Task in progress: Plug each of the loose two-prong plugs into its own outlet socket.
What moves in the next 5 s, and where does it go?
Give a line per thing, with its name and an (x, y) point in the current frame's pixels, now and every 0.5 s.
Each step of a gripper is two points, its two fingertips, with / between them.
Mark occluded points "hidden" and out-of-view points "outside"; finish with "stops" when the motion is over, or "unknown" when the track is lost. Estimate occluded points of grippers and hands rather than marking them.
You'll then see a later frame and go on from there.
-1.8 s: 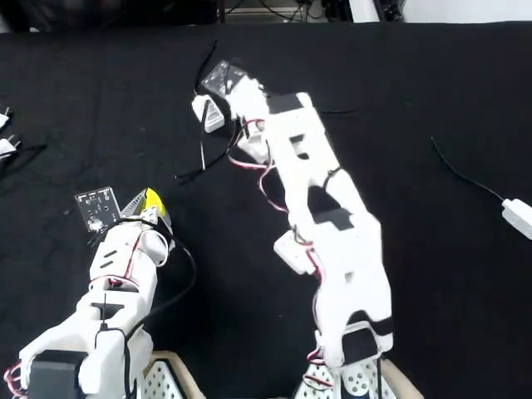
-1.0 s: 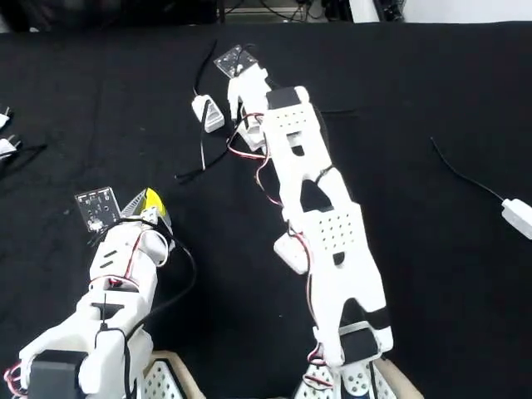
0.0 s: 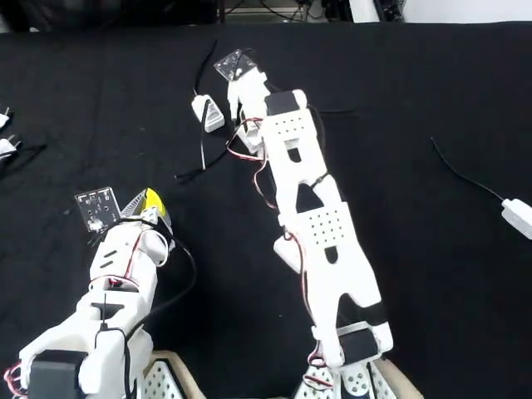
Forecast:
white two-prong plug with black cord: hidden hidden hidden (217, 145) hidden hidden hidden hidden hidden hidden (278, 219)
left gripper: (145, 189)/(150, 188) (144, 180)/(148, 179) (163, 175)/(168, 174) (183, 170)/(188, 170) (202, 179)/(208, 179) (221, 187)/(227, 188) (224, 185)/(232, 187) (229, 186)/(236, 188) (237, 188)/(244, 190) (244, 190)/(249, 191) (234, 180)/(239, 181)
right gripper: (265, 147)/(281, 141) (232, 140)/(249, 133) (221, 139)/(239, 131) (210, 138)/(229, 130) (218, 163)/(238, 154) (226, 187)/(246, 179) (229, 192)/(249, 184) (231, 198)/(250, 189) (235, 205)/(253, 194) (249, 205)/(268, 193) (269, 213)/(286, 200)

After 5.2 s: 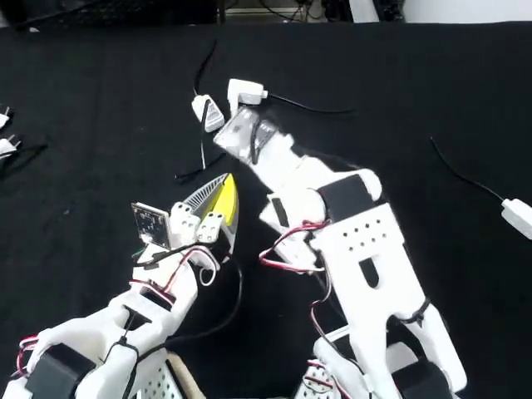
white two-prong plug with black cord: (278, 219) hidden hidden hidden hidden (235, 196) (237, 198) (240, 198) (241, 194) (234, 186) (232, 176)
left gripper: (227, 174)/(232, 174) (226, 179)/(231, 180) (229, 181)/(234, 182) (231, 182)/(236, 183) (229, 180)/(235, 181) (228, 177)/(235, 179) (232, 180)/(242, 184) (234, 182)/(247, 188) (231, 179)/(246, 186) (223, 178)/(242, 183) (222, 178)/(243, 182)
right gripper: (274, 221)/(290, 207) (237, 227)/(248, 209) (236, 224)/(245, 205) (234, 218)/(244, 200) (233, 209)/(245, 193) (231, 200)/(246, 186) (232, 200)/(248, 185) (234, 199)/(251, 185) (235, 196)/(252, 182) (229, 189)/(246, 175) (229, 180)/(246, 165)

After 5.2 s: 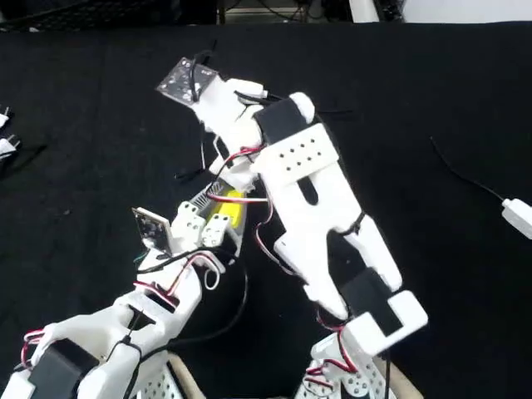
white two-prong plug with black cord: (234, 174) (285, 159) (267, 172) (249, 185) (250, 184) (251, 183) (267, 180) (269, 195) (287, 217) (284, 215) (280, 214)
left gripper: (226, 177)/(244, 182) (234, 172)/(239, 173) (230, 169)/(235, 170) (226, 166)/(232, 168) (230, 174)/(235, 175) (233, 181)/(239, 183) (226, 181)/(231, 182) (164, 170)/(168, 169) (164, 170)/(168, 169) (167, 174)/(171, 173) (169, 176)/(173, 176)
right gripper: (231, 178)/(248, 164) (280, 164)/(297, 150) (263, 178)/(277, 163) (246, 193)/(258, 175) (247, 191)/(259, 173) (247, 189)/(260, 171) (263, 186)/(277, 169) (266, 201)/(280, 185) (283, 224)/(296, 208) (280, 222)/(293, 206) (277, 221)/(290, 206)

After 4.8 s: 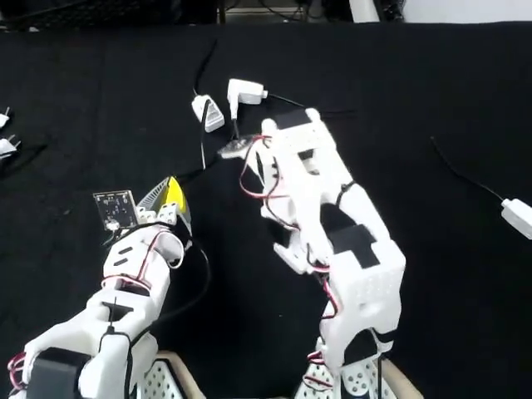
white two-prong plug with black cord: (282, 214) (278, 215) (273, 217) (274, 217) (280, 216) (280, 215) (278, 211) (275, 210) (274, 209) (270, 208) (273, 214)
right gripper: (278, 220)/(292, 205) (275, 222)/(288, 207) (271, 223)/(284, 208) (271, 224)/(284, 208) (277, 223)/(290, 208) (276, 222)/(290, 207) (275, 218)/(288, 203) (272, 216)/(285, 202) (270, 216)/(283, 201) (267, 215)/(280, 200) (269, 221)/(283, 206)

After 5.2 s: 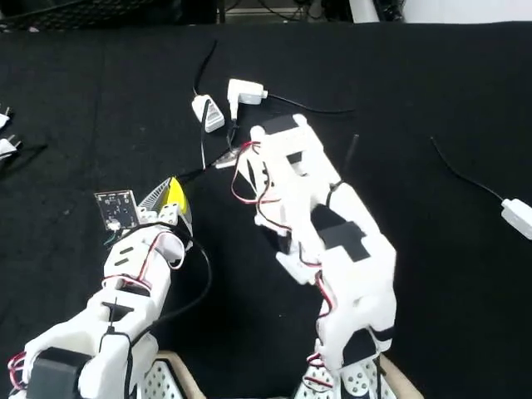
white two-prong plug with black cord: (276, 219) (275, 219) (275, 221) (276, 223) (279, 234) (279, 234) (275, 239) (262, 245) (257, 243) (258, 243) (264, 252)
white outlet socket with black cord: (298, 263) (298, 263) (298, 263) (298, 263) (298, 263) (296, 265) (289, 269) (276, 271) (274, 270) stops
right gripper: (273, 226)/(286, 211) (272, 225)/(285, 210) (272, 227)/(285, 212) (273, 230)/(286, 215) (276, 240)/(289, 225) (276, 240)/(289, 225) (272, 245)/(285, 230) (259, 252)/(272, 236) (255, 250)/(267, 234) (255, 249)/(268, 234) (261, 258)/(274, 243)

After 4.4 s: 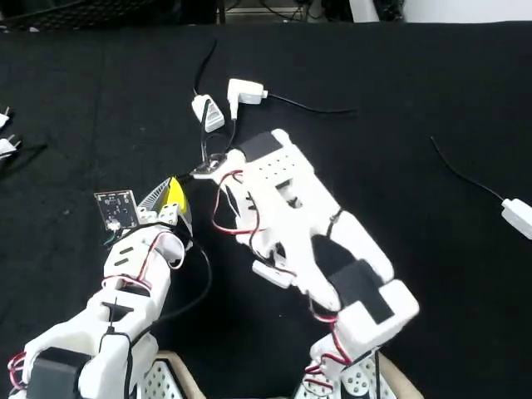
white two-prong plug with black cord: (257, 241) (263, 250) (269, 259) (271, 263) (271, 263) (259, 254) (255, 249) (258, 254) (258, 255) (258, 251) (256, 238)
white outlet socket with black cord: (274, 270) (272, 269) (270, 267) (269, 267) (269, 267) (273, 269) (273, 269) (272, 269) (269, 270) (266, 264) (262, 247)
right gripper: (254, 248)/(267, 232) (260, 256)/(273, 241) (265, 265)/(279, 250) (268, 268)/(282, 254) (268, 268)/(282, 254) (256, 259)/(270, 244) (252, 254)/(266, 239) (254, 259)/(269, 244) (255, 262)/(269, 246) (255, 258)/(268, 242) (253, 245)/(267, 228)

